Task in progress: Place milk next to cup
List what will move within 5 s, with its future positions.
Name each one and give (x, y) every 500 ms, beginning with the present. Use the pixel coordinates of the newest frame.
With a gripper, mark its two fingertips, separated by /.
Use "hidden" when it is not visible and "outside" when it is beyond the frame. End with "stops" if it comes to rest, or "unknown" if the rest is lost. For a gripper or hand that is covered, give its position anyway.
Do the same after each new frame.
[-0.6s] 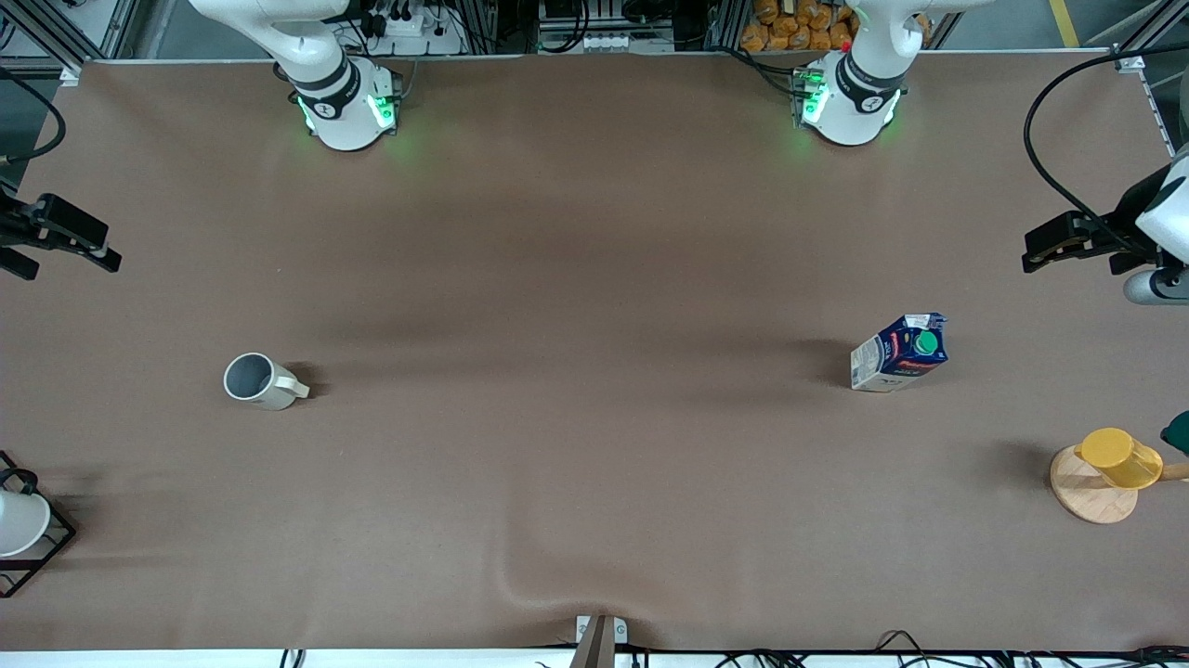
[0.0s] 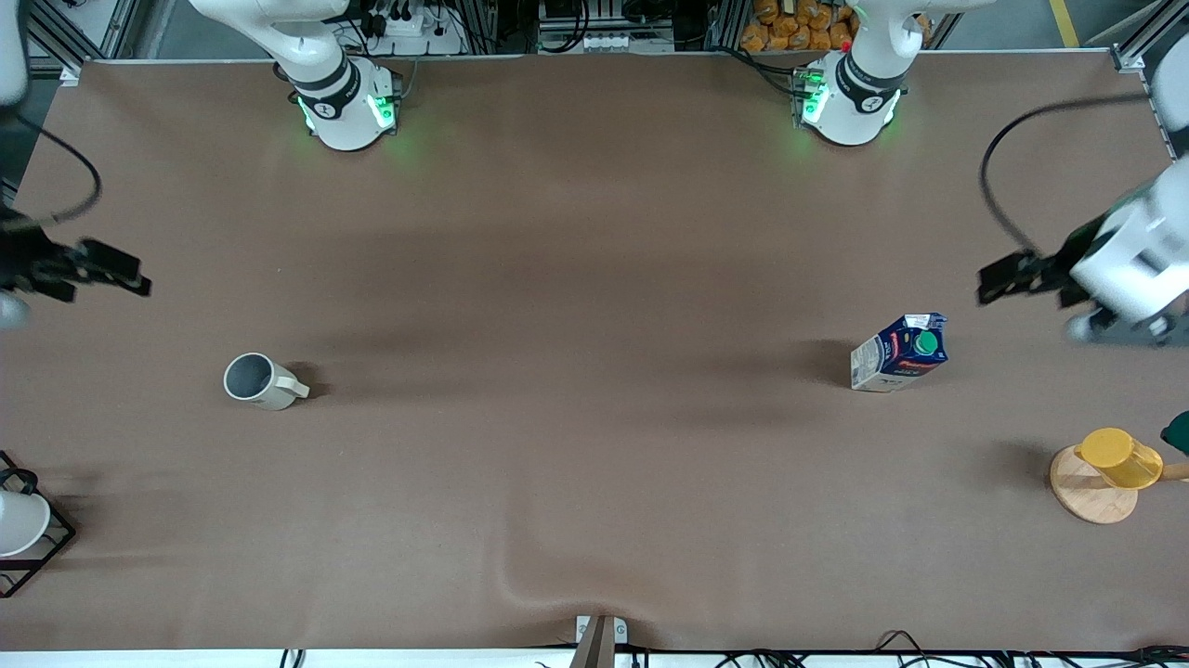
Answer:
grey-white mug: (264, 380) (264, 380) (264, 380) (264, 380) (265, 380) (287, 380) (364, 375) (474, 378) (540, 388) (568, 388) (568, 388)
blue and white milk carton: (899, 353) (899, 353) (899, 353) (899, 353) (900, 353) (907, 363) (912, 362) (891, 358) (862, 348) (835, 337) (811, 323)
robot's left gripper: (983, 299)/(1058, 301) (903, 352)/(963, 353) (894, 333)/(952, 334) (892, 334)/(950, 335) (891, 341)/(939, 341) (914, 351)/(937, 351) (919, 350)/(942, 350) (906, 338)/(932, 340) (872, 327)/(897, 330) (850, 316)/(875, 318) (822, 301)/(847, 304)
robot's right gripper: (76, 295)/(146, 289) (131, 330)/(191, 328) (155, 377)/(209, 374) (189, 388)/(238, 382) (221, 383)/(238, 381) (243, 375)/(244, 375) (328, 361)/(330, 362) (454, 357)/(455, 358) (530, 368)/(531, 369) (554, 363)/(561, 370) (497, 347)/(530, 383)

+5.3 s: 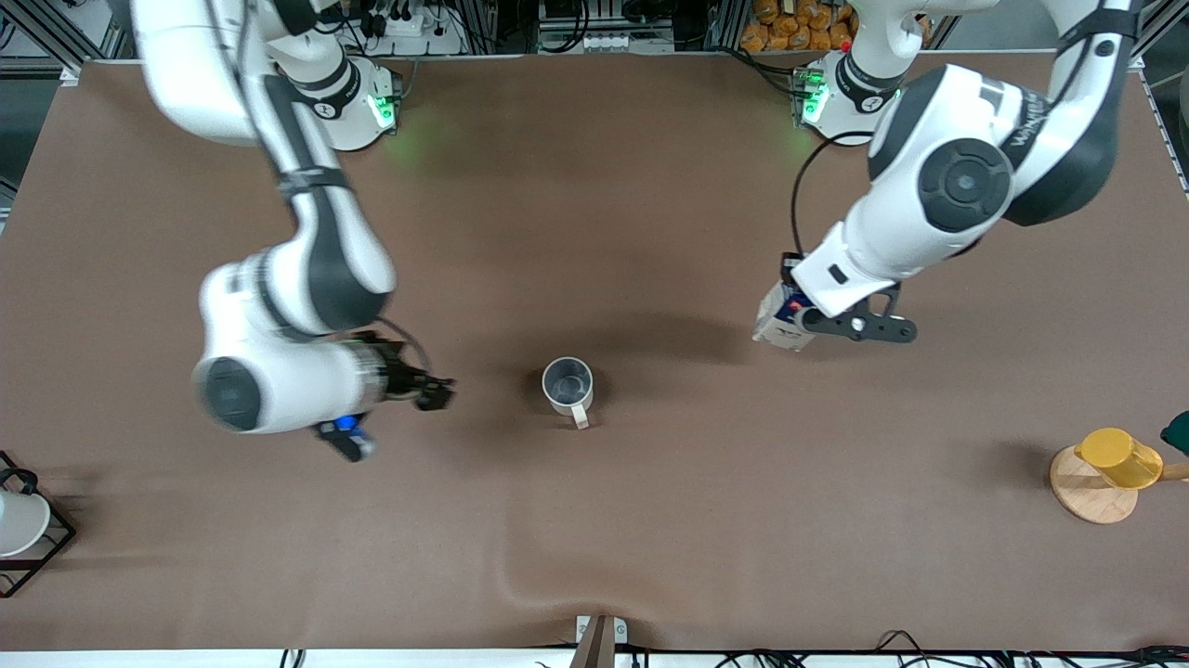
blue and white milk carton: (788, 312) (688, 288) (618, 293) (597, 307) (585, 315) stops
robot's left gripper: (798, 287)/(823, 290) (682, 258)/(706, 257) (608, 270)/(630, 270) (578, 287)/(600, 287) (575, 300)/(596, 299) (547, 276)/(604, 276) (614, 225)/(684, 218) (791, 279)/(859, 255) (920, 272)/(991, 249) (1016, 274)/(1089, 260) (1023, 257)/(1099, 244)
robot's right gripper: (403, 348)/(447, 382) (227, 377)/(284, 387) (110, 376)/(168, 376) (47, 331)/(109, 327) (84, 290)/(145, 294) (95, 296)/(157, 301) (63, 293)/(132, 298) (35, 279)/(110, 273) (42, 275)/(116, 268) stops

